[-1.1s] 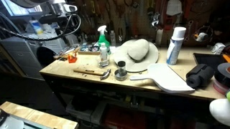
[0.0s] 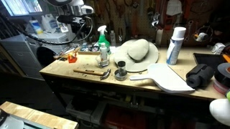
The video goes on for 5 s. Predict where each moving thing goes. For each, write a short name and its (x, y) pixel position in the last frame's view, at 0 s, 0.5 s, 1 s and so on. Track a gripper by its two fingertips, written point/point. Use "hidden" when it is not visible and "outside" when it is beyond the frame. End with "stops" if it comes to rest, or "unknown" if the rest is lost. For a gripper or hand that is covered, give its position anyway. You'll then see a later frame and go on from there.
small clear bottle with white cap: (103, 53) (103, 53) (103, 53) (103, 53) (103, 52) (98, 49) (94, 46) (83, 47) (77, 47) (72, 51) (76, 50)
gripper: (90, 41)/(79, 39) (102, 42)/(92, 40) (107, 46)/(98, 44) (108, 52)/(99, 49) (107, 53)/(98, 50) (106, 53)/(101, 52) (103, 48)/(98, 47) (85, 42)/(79, 41) (80, 42)/(74, 43) (75, 48)/(68, 48) (77, 43)/(71, 43)

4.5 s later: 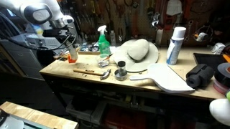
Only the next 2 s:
small clear bottle with white cap: (72, 51) (76, 50) (79, 49) (80, 49) (82, 49)
gripper: (75, 47)/(68, 47) (76, 43)/(70, 43) (80, 44)/(75, 44) (84, 46)/(79, 46) (85, 43)/(76, 42)

